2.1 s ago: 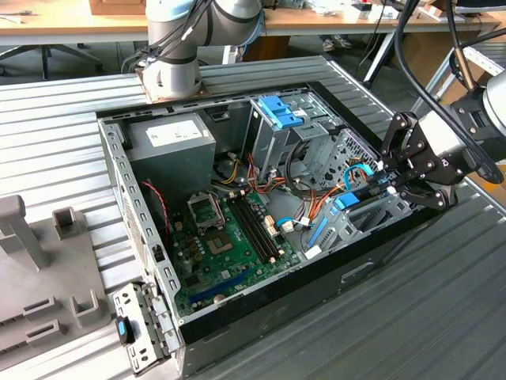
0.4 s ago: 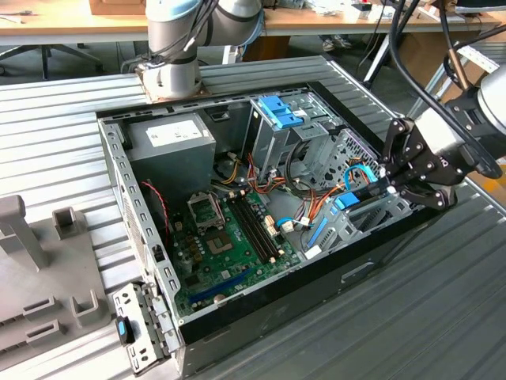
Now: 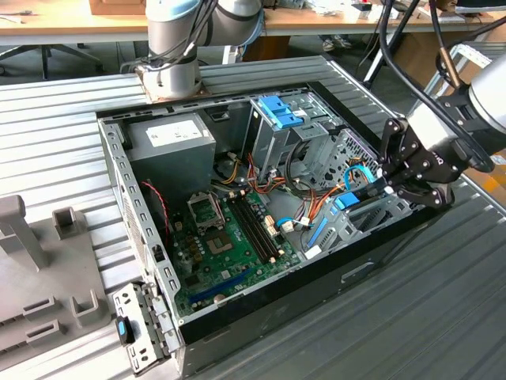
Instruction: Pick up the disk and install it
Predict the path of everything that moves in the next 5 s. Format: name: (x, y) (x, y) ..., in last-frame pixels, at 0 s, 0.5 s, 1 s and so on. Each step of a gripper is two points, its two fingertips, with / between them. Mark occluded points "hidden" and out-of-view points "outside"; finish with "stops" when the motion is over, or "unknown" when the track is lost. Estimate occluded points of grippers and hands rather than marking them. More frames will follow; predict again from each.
gripper: (374, 188)/(375, 188) (368, 186)/(368, 186) (365, 183)/(365, 184) (366, 181)/(367, 182) (368, 179)/(368, 179) (368, 178)/(369, 180) (365, 173)/(372, 185) (369, 171)/(376, 183) (367, 174)/(374, 186) stops

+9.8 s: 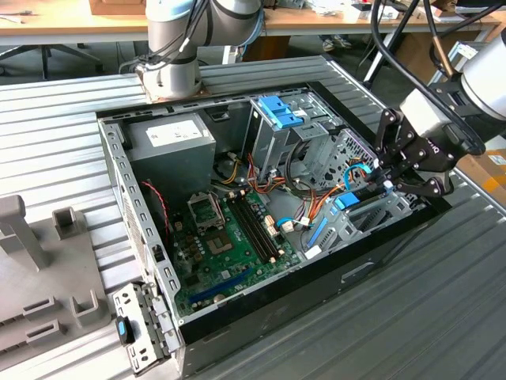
gripper: (372, 179)/(376, 185) (372, 179)/(376, 185) (370, 177)/(374, 184) (368, 175)/(372, 181) (368, 174)/(371, 181) (370, 177)/(370, 178) (369, 176)/(370, 179) (365, 169)/(374, 186) (363, 165)/(373, 184) (362, 163)/(371, 182) (365, 161)/(374, 180)

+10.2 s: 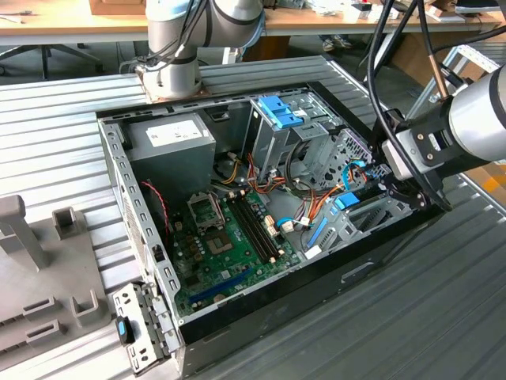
gripper: (365, 166)/(373, 183) (368, 172)/(370, 176) (368, 173)/(370, 177) (371, 181)/(373, 185) (368, 180)/(371, 184) stops

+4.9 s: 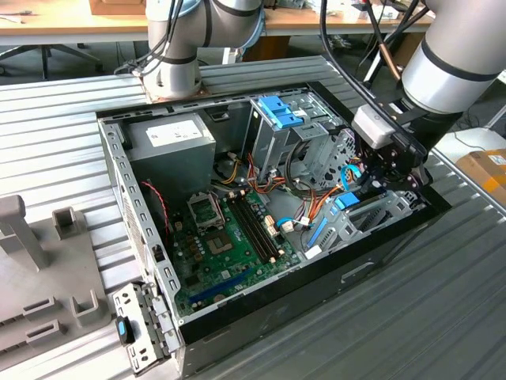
black power connector: (364, 187) (364, 187) (364, 187) (364, 187) (363, 188) (363, 188) (367, 181) (371, 174) (372, 169) stops
gripper: (365, 182)/(368, 185) (365, 182)/(368, 186) (365, 185)/(367, 188) (364, 186)/(367, 189) (364, 186)/(367, 189) (362, 182)/(370, 192) (367, 174)/(375, 184) (372, 163)/(381, 174) (372, 160)/(381, 171) (370, 160)/(379, 170) (360, 155)/(370, 165)

